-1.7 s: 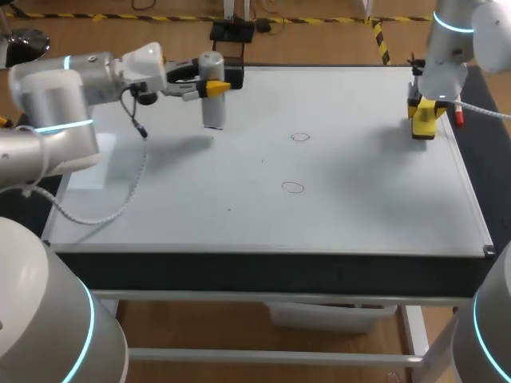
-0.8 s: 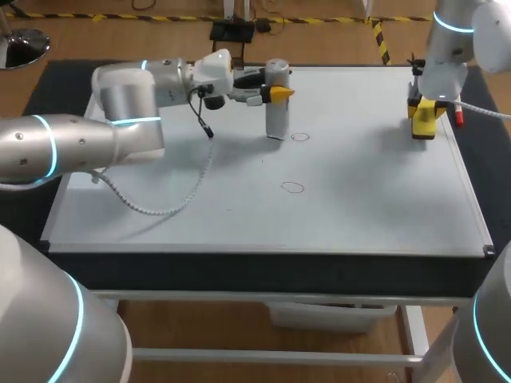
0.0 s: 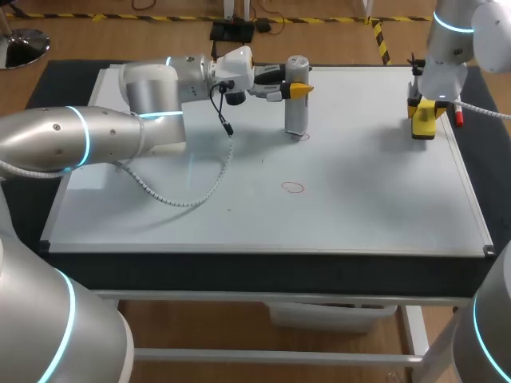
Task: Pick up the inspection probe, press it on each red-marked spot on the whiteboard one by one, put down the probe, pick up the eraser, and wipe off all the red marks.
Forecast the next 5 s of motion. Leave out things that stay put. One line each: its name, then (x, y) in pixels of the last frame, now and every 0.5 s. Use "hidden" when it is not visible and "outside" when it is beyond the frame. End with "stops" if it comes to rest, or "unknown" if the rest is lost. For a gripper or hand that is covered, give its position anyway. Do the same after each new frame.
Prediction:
grey cylindrical inspection probe: (297, 95) (303, 98) (304, 98) (304, 99) (299, 95) (289, 89) (257, 89) (224, 89) (200, 95) (192, 96) (192, 97)
yellow whiteboard eraser: (424, 118) (424, 118) (424, 118) (424, 118) (424, 118) (424, 118) (424, 118) (424, 118) (424, 118) (414, 120) (361, 126)
robot's left gripper: (306, 77) (313, 81) (314, 82) (312, 83) (313, 81) (299, 72) (266, 71) (230, 71) (204, 77) (197, 77) (197, 77)
robot's right gripper: (424, 115) (424, 115) (424, 115) (424, 115) (424, 115) (424, 115) (424, 115) (424, 115) (424, 115) (419, 116) (357, 122)

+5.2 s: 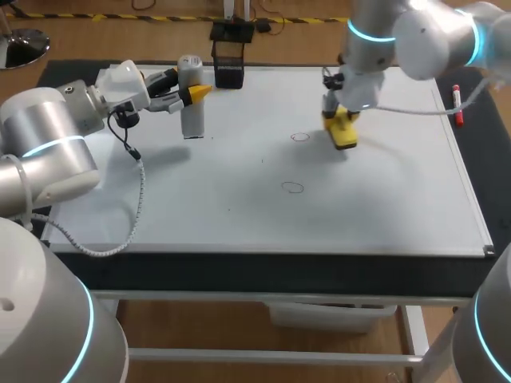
yellow whiteboard eraser: (341, 128) (326, 129) (311, 130) (296, 130) (313, 127) (318, 128) (303, 136) (296, 142) (307, 139) (321, 138) (345, 123)
robot's right gripper: (339, 123) (304, 127) (293, 126) (296, 126) (316, 123) (319, 122) (299, 131) (294, 138) (305, 135) (320, 134) (340, 119)

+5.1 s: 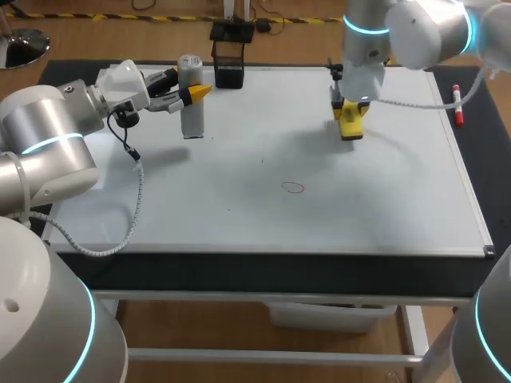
grey cylindrical inspection probe: (192, 97) (192, 97) (192, 97) (192, 97) (224, 111) (263, 130) (283, 143) (290, 149) (293, 150) (293, 150) (289, 146)
yellow whiteboard eraser: (350, 119) (375, 114) (400, 110) (410, 108) stops
robot's left gripper: (197, 77) (197, 77) (197, 77) (197, 77) (229, 91) (272, 113) (291, 124) (298, 130) (302, 133) (302, 133) (299, 129)
robot's right gripper: (348, 115) (390, 106) (406, 106) stops

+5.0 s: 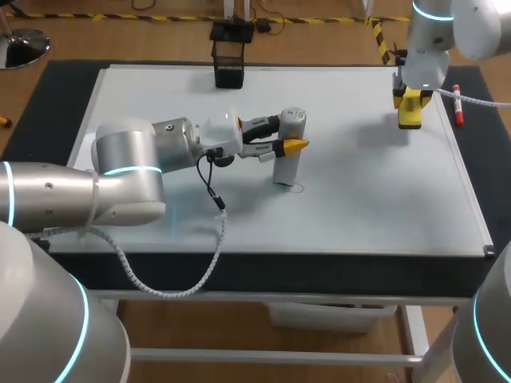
grey cylindrical inspection probe: (289, 146) (256, 130) (223, 113) (202, 103) (197, 102) (193, 101) stops
yellow whiteboard eraser: (410, 108) (410, 108) (410, 108) (404, 115) (388, 132) (373, 150) (349, 169) (313, 188) (294, 185) (293, 187) (304, 186)
robot's left gripper: (299, 129) (264, 107) (219, 89) (206, 82) (196, 80) stops
robot's right gripper: (410, 104) (410, 104) (410, 104) (410, 104) (410, 104) (381, 132) (346, 167) (310, 181) (289, 179) (289, 182) (301, 180)

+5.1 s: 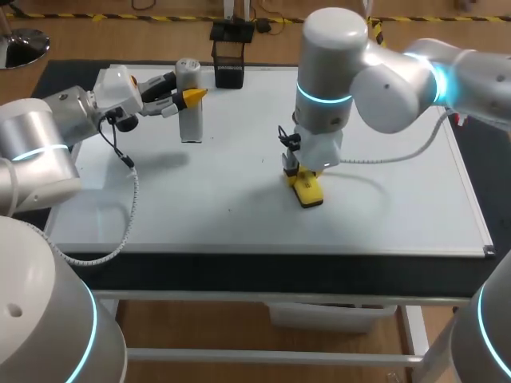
yellow whiteboard eraser: (307, 185) (319, 179) (331, 167) (343, 153) (334, 132) (333, 115) (332, 106) stops
robot's right gripper: (304, 180) (316, 175) (336, 148) (343, 143) (330, 122) (329, 105) (333, 100) (332, 102) (332, 103) (335, 98) (359, 80)

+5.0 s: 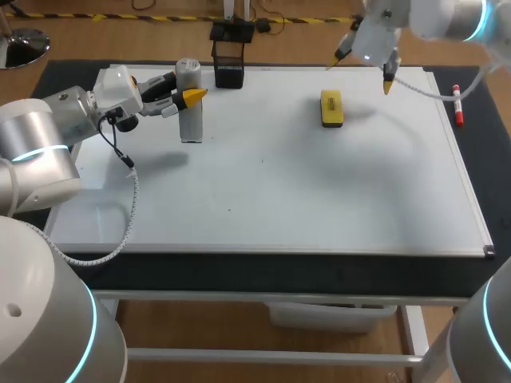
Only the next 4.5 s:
grey cylindrical inspection probe: (190, 101) (190, 101) (190, 101) (190, 101) (191, 95) (196, 65) (206, 31) (218, 8) (223, 7) (225, 14)
robot's left gripper: (195, 80) (195, 80) (195, 80) (195, 80) (195, 80) (200, 46) (211, 3) outside outside outside
robot's right gripper: (359, 80) (388, 58) (406, 39) (414, 29) (411, 26) stops

